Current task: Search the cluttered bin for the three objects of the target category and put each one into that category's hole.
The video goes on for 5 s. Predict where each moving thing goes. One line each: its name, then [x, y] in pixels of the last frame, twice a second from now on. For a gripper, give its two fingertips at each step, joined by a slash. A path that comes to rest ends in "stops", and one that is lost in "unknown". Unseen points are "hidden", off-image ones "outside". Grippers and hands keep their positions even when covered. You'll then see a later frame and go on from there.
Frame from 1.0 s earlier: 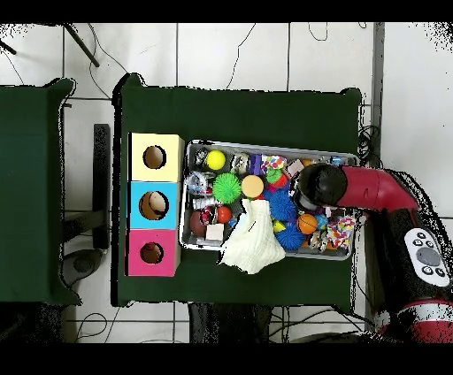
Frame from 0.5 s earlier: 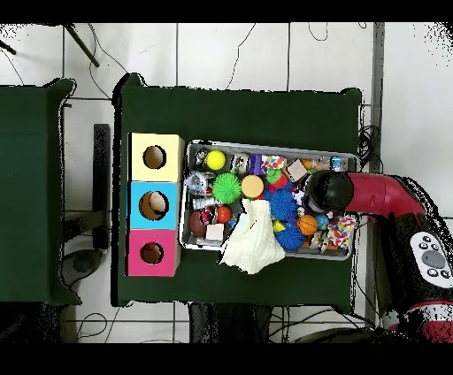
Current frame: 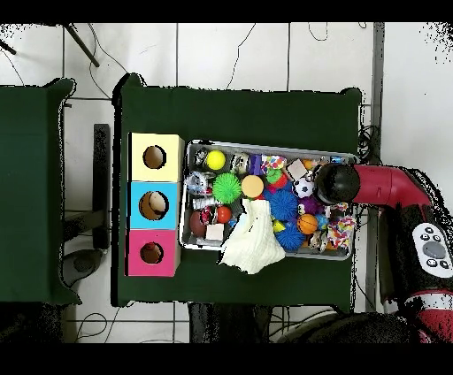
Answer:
small soccer ball: [304, 187] [304, 187] [304, 187] [301, 187] [290, 189] [282, 192] [280, 192] hidden hidden [290, 191] [290, 191]
wooden cube: [297, 169] [297, 169] [297, 169] [295, 169] [287, 167] stops
blue spiky ball: [283, 205] [283, 205] [283, 205] [282, 206] [279, 208] [277, 210] [276, 211] [276, 211] [278, 209] stops
polka-dot paper wad: [273, 163] [273, 163] [273, 163] [272, 164] [268, 164] [265, 165] stops
large polka-dot paper wad: [335, 207] [335, 207] [335, 207] [334, 206] [329, 202] hidden hidden hidden hidden [330, 197] [329, 194]
gripper: [325, 176]/[337, 181] [327, 174]/[339, 179] [327, 176]/[339, 181] [322, 177]/[333, 184] [298, 179]/[307, 188] [293, 182]/[301, 192] [294, 181]/[302, 191] [295, 181]/[305, 191] [306, 191]/[316, 202] [328, 187]/[338, 198] [338, 187]/[350, 195]

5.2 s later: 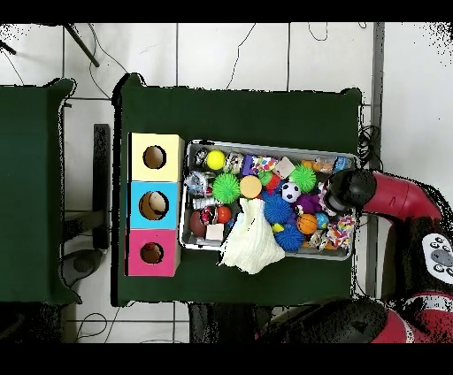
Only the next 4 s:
large polka-dot paper wad: [328, 192] [327, 189] [325, 186] [323, 185] [321, 185] [321, 185] [320, 191] [322, 199] [323, 197]
gripper: [335, 188]/[346, 196] [331, 179]/[342, 187] [325, 178]/[336, 186] [316, 179]/[326, 187] [318, 182]/[320, 184] [319, 183]/[319, 183] [318, 171]/[318, 171] [320, 151]/[320, 151] [308, 156]/[308, 156]

